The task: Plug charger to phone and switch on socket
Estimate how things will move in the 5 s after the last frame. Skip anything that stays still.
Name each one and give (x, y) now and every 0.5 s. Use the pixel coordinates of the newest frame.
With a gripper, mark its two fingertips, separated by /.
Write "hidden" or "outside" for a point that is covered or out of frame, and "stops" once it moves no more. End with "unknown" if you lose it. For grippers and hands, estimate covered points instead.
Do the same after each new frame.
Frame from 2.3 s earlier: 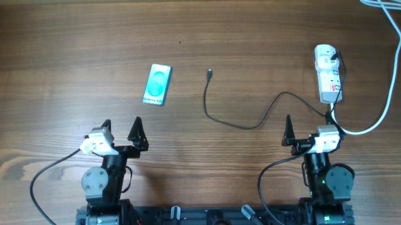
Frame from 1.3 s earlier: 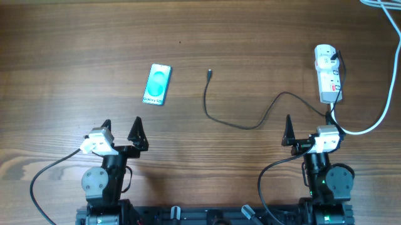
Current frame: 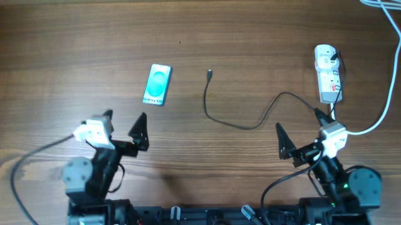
blue-screen smartphone: (157, 84) (157, 84) (157, 84) (157, 84) (158, 84) (158, 84) (157, 80) (168, 78) (187, 77) (198, 81) (205, 82)
robot's left gripper: (111, 110)/(144, 113) (117, 67)/(154, 69) (136, 68)/(165, 67) (144, 87)/(168, 88) (147, 85)/(171, 87) (150, 84)/(169, 85) (149, 84)/(168, 85) (164, 81)/(183, 75) (182, 83)/(198, 72) (197, 90)/(208, 70) (203, 92)/(211, 68)
robot's right gripper: (278, 123)/(314, 109) (279, 107)/(313, 98) (268, 94)/(297, 95) stops

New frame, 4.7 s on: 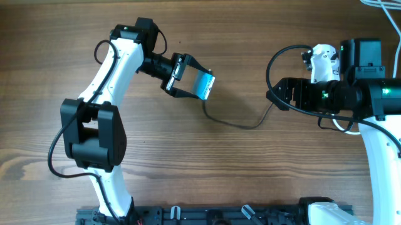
blue-screen smartphone: (202, 84) (207, 81) (191, 91) (199, 88) (204, 86) (195, 91) (195, 91) (195, 91) (200, 91) (220, 89) (278, 46)
robot's left gripper: (199, 95)/(208, 73) (204, 92)/(211, 68) (187, 102)/(197, 81) (194, 99)/(203, 78) (199, 97)/(207, 74) (190, 101)/(200, 81) (190, 103)/(200, 82) (190, 103)/(201, 82) (190, 102)/(200, 82) (194, 99)/(208, 70) (204, 65)/(217, 44)
robot's right gripper: (268, 95)/(297, 97) (268, 95)/(297, 97) (268, 92)/(297, 99) (269, 92)/(297, 99) (269, 90)/(297, 97) (218, 85)/(243, 90) (185, 96)/(202, 102) (194, 92)/(201, 94) (198, 92)/(199, 92) (225, 89)/(226, 89) (279, 50)/(279, 50)

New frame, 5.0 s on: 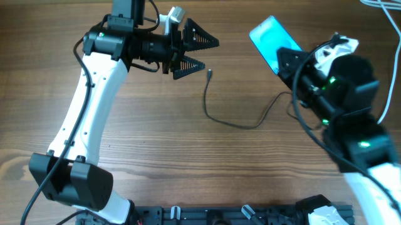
blue-screen smartphone: (278, 46) (226, 50) (222, 49) (220, 49) (200, 52) (163, 55) (137, 50) (131, 49) stops
robot's left gripper: (204, 65)/(217, 44) (208, 60)/(224, 39) (203, 47)/(218, 29) (212, 41)/(214, 37) (210, 38)/(211, 37) (153, 56)/(153, 55) (130, 38)/(130, 38) (126, 39)/(126, 38) stops
robot's right gripper: (279, 50)/(279, 50) (230, 55)/(231, 56) (229, 51)/(229, 52) (224, 55)/(223, 56) (225, 51)/(216, 70) (224, 99)/(243, 113) (226, 97)/(244, 99) (205, 74)/(212, 75) (207, 75)/(212, 75) (209, 79)/(210, 79) (219, 86)/(219, 86)

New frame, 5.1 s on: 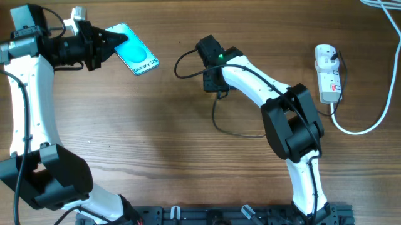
blue-screen smartphone: (132, 49) (139, 50) (152, 52) (164, 55) (173, 59) (171, 55) (170, 53) (172, 53) (174, 53) (177, 54) (170, 50)
black charger cable: (276, 109) (270, 111) (258, 118) (253, 121) (253, 117) stops
robot's left gripper: (126, 40)/(126, 39) (127, 40)/(127, 39) (155, 42)/(155, 41) (158, 39)/(158, 38) (173, 46)/(173, 45) (170, 41)/(170, 40) (168, 40)/(168, 39) (171, 39)/(171, 39) (173, 40)/(173, 39) (177, 40)/(177, 40) (168, 37)/(168, 37)
robot's right gripper: (219, 87)/(219, 87) (205, 82)/(206, 82) (188, 113)/(188, 113) (185, 106)/(185, 106) (184, 102)/(184, 102) (184, 101)/(184, 101) (186, 95)/(186, 95) stops

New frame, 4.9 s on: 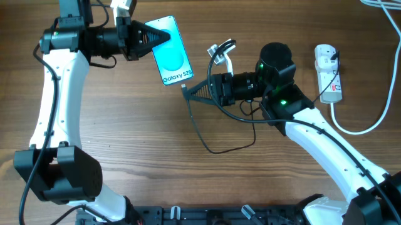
blue-screen smartphone: (169, 50) (174, 52) (174, 52) (175, 52) (179, 54) (181, 55) (182, 59) (184, 73) (181, 95) (183, 102) (183, 103)
black charger cable: (253, 114) (253, 114) (254, 114) (253, 114) (253, 115) (254, 114) (254, 116) (253, 121) (252, 130) stops
robot's left gripper: (168, 37)/(168, 37) (174, 39)/(174, 39) (174, 39)/(174, 39) (173, 39)/(173, 38) (181, 41)/(181, 40) (183, 44)/(183, 43) (188, 48)/(188, 48) (183, 61)/(184, 61) (181, 85)/(182, 85) (183, 95)/(184, 94) (181, 97)/(186, 95)
robot's right gripper: (186, 95)/(186, 95) (186, 94)/(186, 94) (187, 94)/(187, 94) (187, 92)/(187, 92) (188, 93)/(188, 93) (190, 93)/(190, 93) (192, 88)/(192, 89) (198, 83)/(201, 87) (211, 99)/(228, 105) stops

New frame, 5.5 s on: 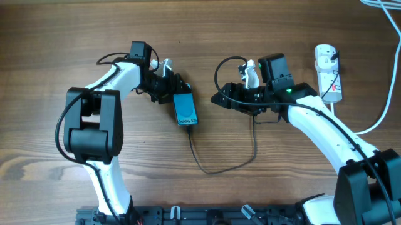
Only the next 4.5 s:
robot's left gripper: (180, 98)/(191, 92) (174, 98)/(190, 91) (157, 97)/(177, 91) (134, 64)/(155, 59) (110, 70)/(146, 64) stops
robot's right gripper: (213, 100)/(231, 105) (213, 100)/(231, 105) (213, 101)/(231, 106) (233, 110)/(246, 111) (321, 90)/(321, 90) (399, 68)/(399, 68) (362, 71)/(362, 71) (345, 68)/(345, 68) (342, 67)/(342, 68) (340, 70)/(340, 70)

